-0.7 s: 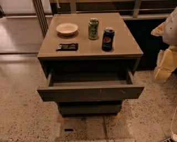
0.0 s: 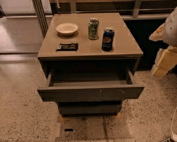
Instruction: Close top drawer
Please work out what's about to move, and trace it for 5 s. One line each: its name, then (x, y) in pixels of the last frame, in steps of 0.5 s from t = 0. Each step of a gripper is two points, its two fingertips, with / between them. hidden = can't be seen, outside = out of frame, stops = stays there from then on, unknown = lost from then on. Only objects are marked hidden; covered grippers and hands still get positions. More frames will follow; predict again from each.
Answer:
gray top drawer: (91, 85) (91, 85) (91, 85) (91, 85) (91, 85) (91, 85) (91, 85) (91, 85) (91, 85) (91, 84) (90, 82)
robot gripper with yellow fingers: (150, 38)/(152, 77) (141, 62)/(142, 76) (132, 76)/(132, 81) (123, 86)/(122, 89) (119, 93)/(118, 96) (117, 98)/(117, 101) (116, 104)/(116, 106) (117, 103)/(116, 106) (115, 98)/(115, 101) (114, 94)/(114, 96) (113, 89)/(112, 92)

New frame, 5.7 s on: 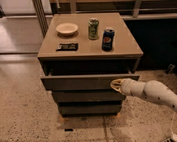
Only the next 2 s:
gray top drawer: (90, 78) (90, 75) (90, 73) stops
robot gripper with yellow fingers: (111, 82)/(111, 85) (111, 78)/(110, 81) (110, 76)/(110, 78) (110, 78)/(109, 81) (109, 81)/(108, 84)

